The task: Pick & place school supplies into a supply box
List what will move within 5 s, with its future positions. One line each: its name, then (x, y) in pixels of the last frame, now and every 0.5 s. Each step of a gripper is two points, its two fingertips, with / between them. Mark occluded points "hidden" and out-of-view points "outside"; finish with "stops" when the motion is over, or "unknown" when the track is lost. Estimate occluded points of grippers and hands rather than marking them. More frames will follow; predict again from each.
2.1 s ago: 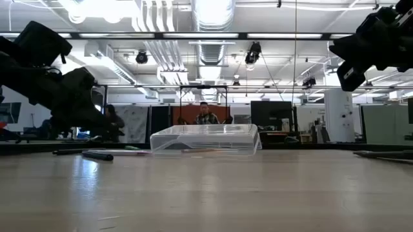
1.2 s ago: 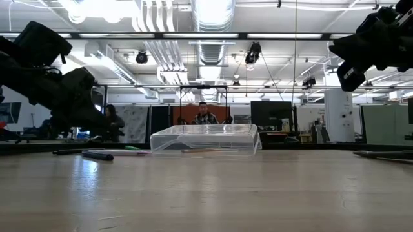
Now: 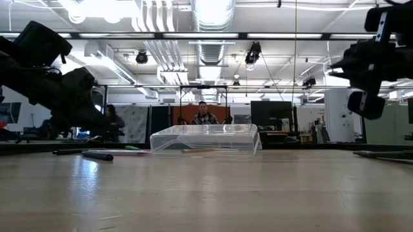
clear plastic supply box: (205, 140) (205, 140) (205, 140) (205, 140) (205, 140) (205, 140) (205, 140) (195, 131) (205, 108) (212, 97) (204, 94)
orange pencil: (203, 150) (203, 150) (203, 150) (203, 150) (203, 150) (203, 150) (203, 150) (199, 150) (262, 152) (346, 154) (359, 154)
robot's left gripper: (107, 127)/(107, 126) (107, 127)/(107, 126) (108, 126)/(108, 124) (122, 99)/(123, 96) (131, 90)/(132, 87) (153, 109)/(153, 108) (164, 128)/(165, 128) (158, 134)/(158, 134) (182, 119)/(182, 118) (156, 128)/(156, 128) (132, 112)/(132, 111)
robot's right gripper: (332, 70)/(331, 75) (306, 95)/(307, 98) (308, 122)/(310, 126) (285, 137)/(291, 141) (263, 143)/(272, 149) (266, 151)/(275, 155) (263, 155)/(263, 156) (242, 138)/(242, 138) (204, 78)/(204, 78) (173, 87)/(174, 88) (167, 61)/(167, 61)

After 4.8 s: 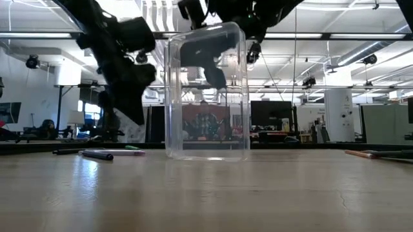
clear plastic supply box: (208, 93) (199, 95) (199, 96) (209, 96) (238, 95) (267, 112) (284, 122) stops
orange pencil: (359, 154) (359, 154) (359, 154) (359, 154) (359, 154) (359, 154) (358, 154) (358, 154) (358, 154) (353, 154) (346, 154)
black marker: (390, 154) (390, 154) (390, 154) (390, 154) (390, 154) (390, 154) (390, 154) (390, 154) (390, 154) (378, 155) (356, 157)
robot's left gripper: (141, 122)/(142, 122) (117, 101)/(117, 100) (158, 124)/(158, 124) (203, 147)/(203, 147) (186, 149)/(187, 149) (146, 42)/(146, 41) (168, 22)/(168, 21) (173, 28)/(174, 27) (175, 30)/(175, 30) stops
robot's right gripper: (167, 64)/(167, 64) (169, 66)/(169, 67) (190, 75)/(190, 75) (219, 77)/(219, 77) (224, 40)/(225, 40) (267, 58)/(267, 58) (375, 97)/(375, 97) outside outside outside outside

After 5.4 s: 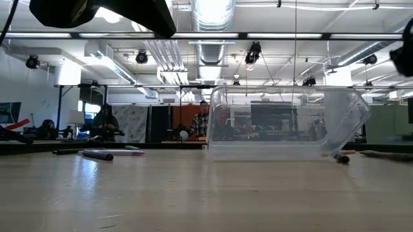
clear plastic supply box: (284, 122) (284, 122) (284, 122) (295, 131) (305, 139) (310, 142) (275, 142) (205, 140) (202, 140) (198, 139) (196, 139)
scissors with gray and red handles: hidden (343, 66) (302, 108) (311, 130) (319, 152) (323, 160) (290, 160) (224, 158) (221, 158) (217, 157) (216, 157)
black marker: (339, 158) (339, 158) (339, 158) (349, 158) (358, 157) (361, 157) stops
robot's left gripper: (172, 34)/(172, 33) (171, 43)/(171, 43) (176, 41)/(177, 41) (174, 46)/(174, 45) (174, 46)/(175, 45) (174, 46)/(175, 45) (172, 51)/(172, 50) (173, 50)/(174, 49) (172, 53)/(173, 52) (171, 55)/(171, 54) (171, 56)/(172, 56)
robot's right gripper: outside (357, 69)/(359, 71) (327, 115)/(326, 115) (377, 159)/(368, 159) (335, 112)/(324, 116) (374, 111)/(365, 112) (398, 159)/(389, 158) (270, 145)/(271, 143) (331, 141)/(333, 138) (356, 142)/(350, 140) (357, 147)/(344, 145)

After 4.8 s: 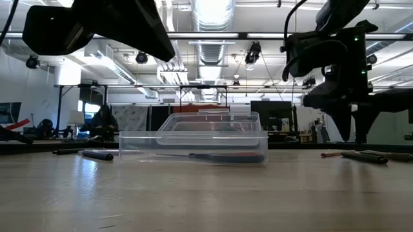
orange pencil: (339, 153) (340, 153) (342, 154) (341, 146) (317, 105) (270, 80) (204, 107) (213, 138) (214, 148) (210, 150) (210, 150)
robot's left gripper: (170, 56)/(171, 56) (169, 60)/(170, 60) (168, 63)/(168, 63) (167, 68)/(167, 68) (166, 28)/(166, 28) outside outside outside outside outside outside
robot's right gripper: (360, 144)/(349, 142) (346, 150)/(334, 148) (350, 162)/(342, 161) (342, 158)/(342, 158) (303, 92)/(303, 92) (245, 73)/(245, 73) (185, 102)/(185, 102) (188, 136)/(188, 137) (195, 139)/(199, 142) (235, 102)/(236, 107) (287, 98)/(290, 104)

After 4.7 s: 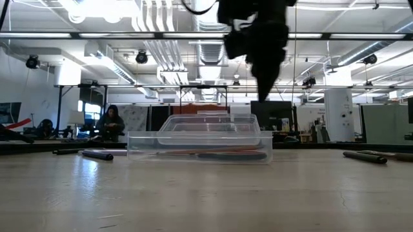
green pen: (133, 148) (133, 148) (133, 148) (133, 148) (131, 148) (127, 148) (125, 148) (124, 148) (124, 148) (124, 147) (130, 135)
robot's left gripper: outside (154, 25)/(154, 24) (130, 94)/(138, 92) (135, 119)/(145, 116) (132, 144)/(143, 144) (123, 150)/(134, 147) (137, 136)/(146, 133) (123, 138)/(132, 136) (122, 148)/(131, 146) (113, 151)/(120, 150) (120, 145)/(122, 145)
robot's right gripper: (261, 98)/(262, 103) (300, 105)/(304, 110) (283, 108)/(290, 113) (271, 107)/(280, 112) (266, 106)/(276, 111) (265, 107)/(276, 111) (271, 114)/(282, 117) (276, 119)/(287, 122) stops

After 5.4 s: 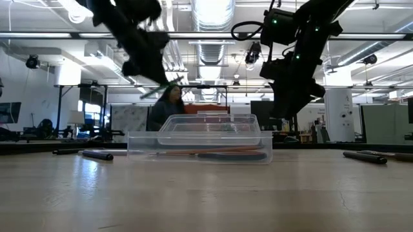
green pen: (162, 87) (183, 72) (206, 104) (201, 149) (197, 150) stops
black marker: (365, 157) (365, 157) (365, 157) (365, 157) (365, 157) (365, 157) (365, 157) (353, 157) stops
dark gray pen: (399, 157) (399, 157) (399, 157) (399, 157) (399, 157) (399, 157) (399, 157) (378, 138) (249, 70) (194, 127) (184, 148)
robot's left gripper: (168, 84)/(168, 84) (189, 71)/(189, 70) (211, 102)/(212, 101) (201, 113)/(202, 110) (198, 105)/(198, 102) (190, 104)/(189, 101) (170, 102)/(167, 99) (142, 100)/(141, 96) (121, 84)/(120, 75) (95, 85)/(93, 75) (83, 114)/(77, 109)
robot's right gripper: (276, 119)/(286, 121) (286, 107)/(296, 109) (312, 93)/(322, 96) (352, 115)/(360, 119) (401, 121)/outside outside outside (375, 139)/(375, 139) (250, 74)/(250, 75) (202, 131)/(203, 131) (207, 111)/(215, 112)

